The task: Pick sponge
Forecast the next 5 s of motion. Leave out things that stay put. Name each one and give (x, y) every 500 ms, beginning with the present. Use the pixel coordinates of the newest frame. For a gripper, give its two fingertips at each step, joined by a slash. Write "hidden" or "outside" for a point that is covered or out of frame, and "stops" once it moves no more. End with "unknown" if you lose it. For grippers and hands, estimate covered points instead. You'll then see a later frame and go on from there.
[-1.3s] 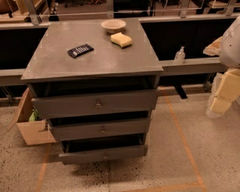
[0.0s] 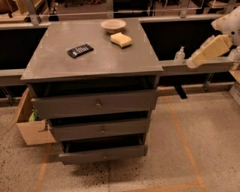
robot gripper: (189, 65)/(189, 59) (168, 43)/(168, 38) (147, 20)/(147, 17) (142, 27)/(143, 24) (137, 35)/(138, 31) (131, 42)/(133, 38) (126, 47)/(128, 43) (123, 50)/(125, 44) (119, 49)/(121, 43) (113, 48)/(116, 41) (111, 47)/(115, 40)

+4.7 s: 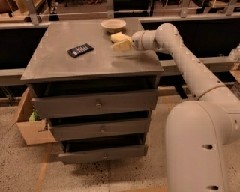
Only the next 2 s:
yellow sponge: (121, 40) (119, 40) (118, 40) (114, 39) (109, 33)
robot gripper: (111, 48)/(115, 41) (111, 46)/(115, 40) (110, 45)/(114, 39) (110, 43)/(114, 37) (109, 36)/(114, 29)

